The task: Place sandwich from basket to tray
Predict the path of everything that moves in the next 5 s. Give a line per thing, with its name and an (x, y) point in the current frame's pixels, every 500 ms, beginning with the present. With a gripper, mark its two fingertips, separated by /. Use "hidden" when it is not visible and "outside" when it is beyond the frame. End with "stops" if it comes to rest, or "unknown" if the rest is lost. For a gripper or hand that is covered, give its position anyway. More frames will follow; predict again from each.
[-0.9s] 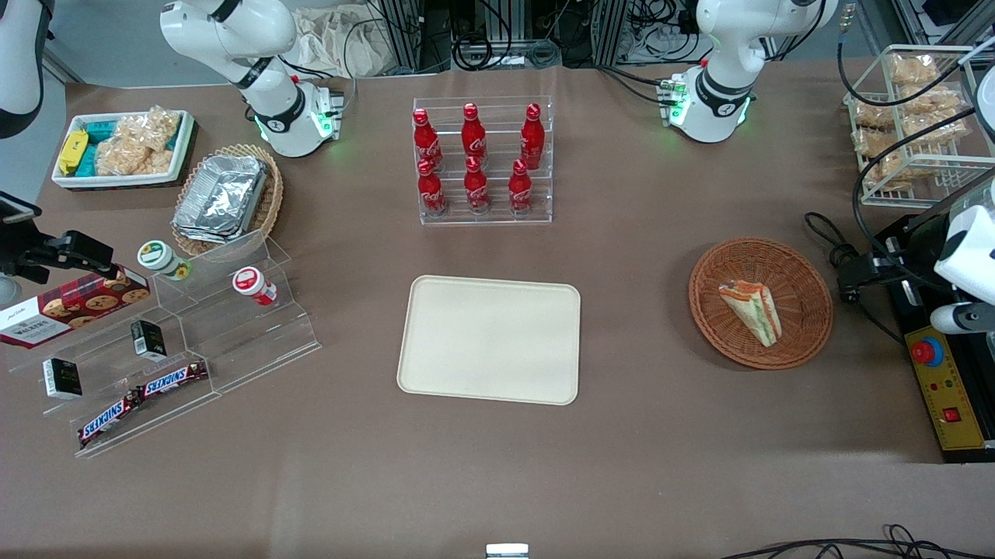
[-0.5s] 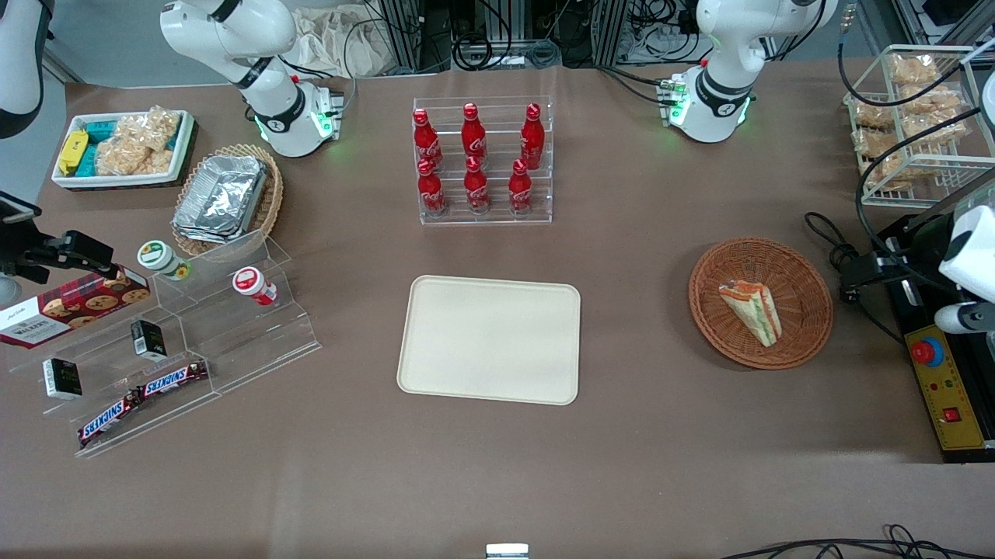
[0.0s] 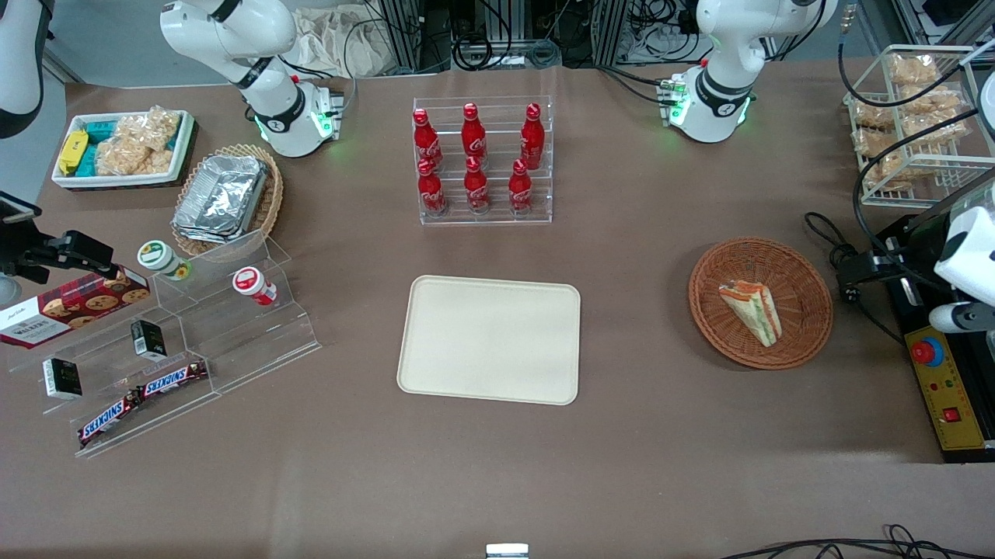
wrapped triangular sandwich: (754, 311) (754, 311) (754, 311) (754, 311) (754, 311) (754, 311) (758, 309) (770, 307) (781, 304) (709, 295) hidden
gripper: (842, 293)/(906, 286) (827, 286)/(887, 279) (795, 286)/(850, 279) (764, 312)/(808, 296) (747, 311)/(787, 295) (740, 321)/(777, 303) (743, 321)/(775, 304) (760, 314)/(769, 309) (792, 304)/(803, 299) (691, 298)/(702, 297) (590, 312)/(600, 313)

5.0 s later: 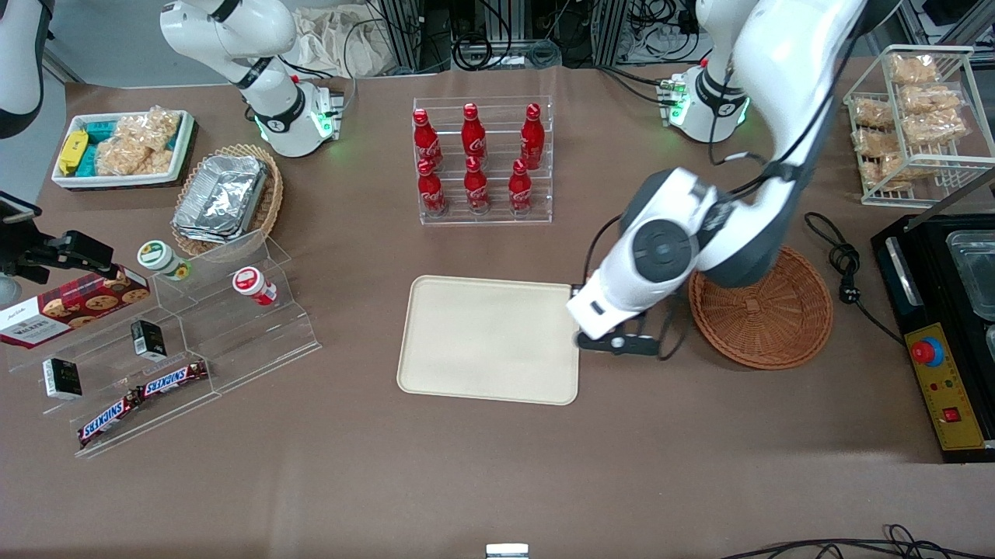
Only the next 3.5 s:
gripper: (594, 311)/(605, 312) (556, 328)/(568, 330) (547, 337)/(560, 341) (536, 336)/(576, 344) (577, 347)/(627, 346) (719, 325)/(774, 324) (837, 306)/(892, 296) (853, 298)/(914, 289)

